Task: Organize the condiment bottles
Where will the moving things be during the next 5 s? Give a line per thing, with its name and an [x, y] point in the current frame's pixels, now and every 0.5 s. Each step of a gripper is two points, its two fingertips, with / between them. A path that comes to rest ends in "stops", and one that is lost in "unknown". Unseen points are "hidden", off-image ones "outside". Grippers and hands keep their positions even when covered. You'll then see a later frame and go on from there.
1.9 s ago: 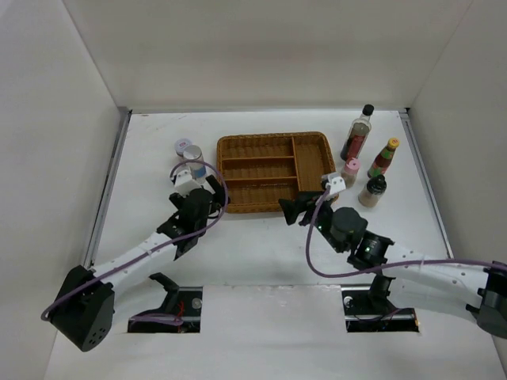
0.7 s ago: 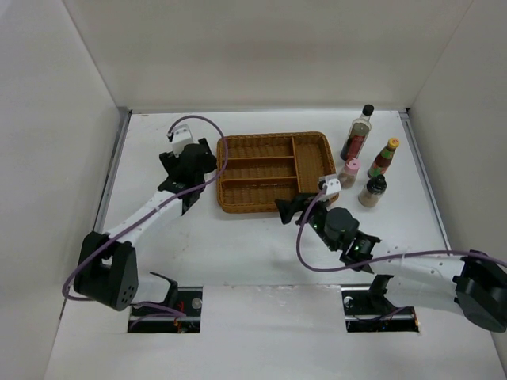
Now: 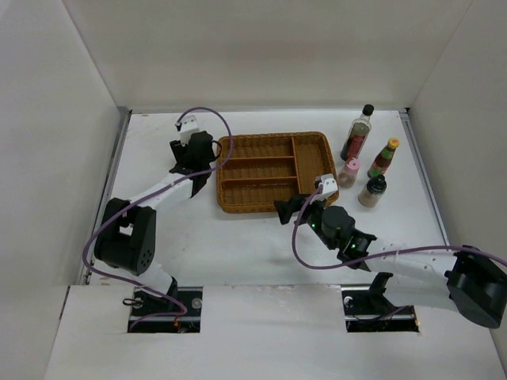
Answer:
silver-lidded shaker with blue label: hidden [219, 142] [237, 148] [233, 141] [230, 142] stops
robot's left gripper: [186, 155]/[202, 150] [201, 132]/[218, 127] [220, 134]/[238, 131] [221, 127]/[237, 124] [216, 134]/[241, 130] [182, 132]/[207, 121] [174, 156]/[196, 146] [175, 151]/[189, 144] [189, 159]/[206, 153] [218, 153]/[235, 149] [225, 164]/[242, 162]

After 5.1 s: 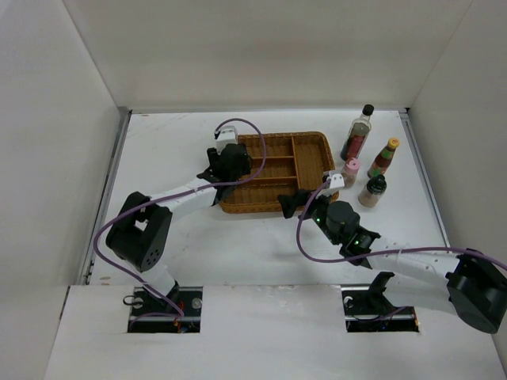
black-capped spice shaker: [372, 191] [372, 191] [372, 191] [372, 191] [372, 191] [368, 191] [268, 183] hidden [231, 190] stops
robot's left gripper: [225, 164]/[241, 162] [221, 159]/[249, 156] [198, 182]/[225, 174] [188, 204]/[211, 192] [194, 203]/[216, 193] [192, 203]/[214, 192] [182, 204]/[202, 190] [184, 206]/[203, 192] stops
robot's right gripper: [279, 195]/[301, 191] [280, 193]/[302, 189] [297, 177]/[304, 176] [369, 154]/[396, 168] [366, 175]/[391, 188] [368, 182]/[386, 192] [259, 166]/[279, 165] [222, 189]/[241, 182] [222, 186]/[248, 177] [333, 111]/[362, 118] [353, 113]/[380, 120]

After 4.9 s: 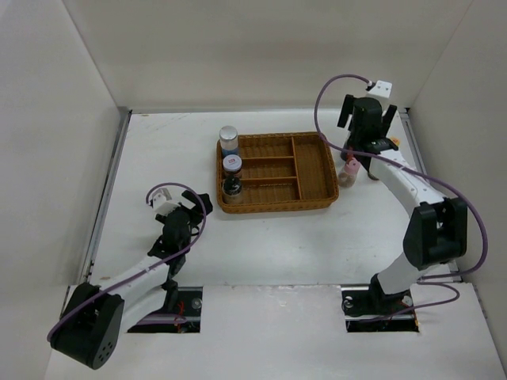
tall glass bottle with red label: [357, 135] [357, 135] [361, 130] [351, 107] [316, 118] [311, 130] stops
robot's right gripper: [351, 114]/[379, 121] [358, 109]/[379, 114] [365, 107]/[375, 109] [355, 80]/[366, 82] [319, 84]/[330, 85] [312, 101]/[322, 101] [306, 107]/[328, 110] [346, 102]/[374, 111] [388, 137]/[412, 151] [386, 133]/[407, 144] [387, 138]/[401, 145]

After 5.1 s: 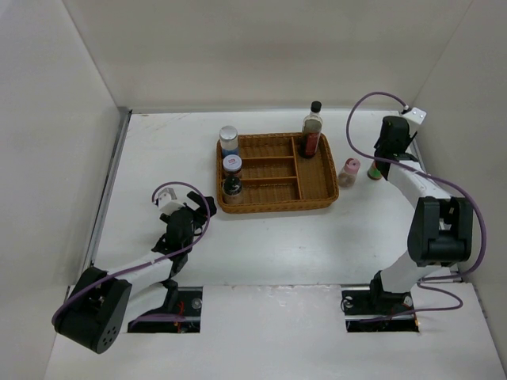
yellow-capped sauce bottle: [383, 160] [387, 157] [342, 131] [316, 148] [312, 151] stops
pink-capped spice shaker: [349, 173] [349, 173] [349, 173] hidden hidden [349, 173] hidden [349, 173] [349, 173] [324, 163] [313, 181]
robot's right gripper: [388, 141]/[398, 146] [393, 137]/[403, 142] [349, 109]/[360, 112] [317, 127]/[328, 129] [314, 133]/[324, 134] [307, 133]/[324, 135] [323, 129]/[349, 135] [345, 160]/[369, 170] [349, 161]/[362, 167] [326, 155]/[340, 159] [308, 174]/[328, 176]

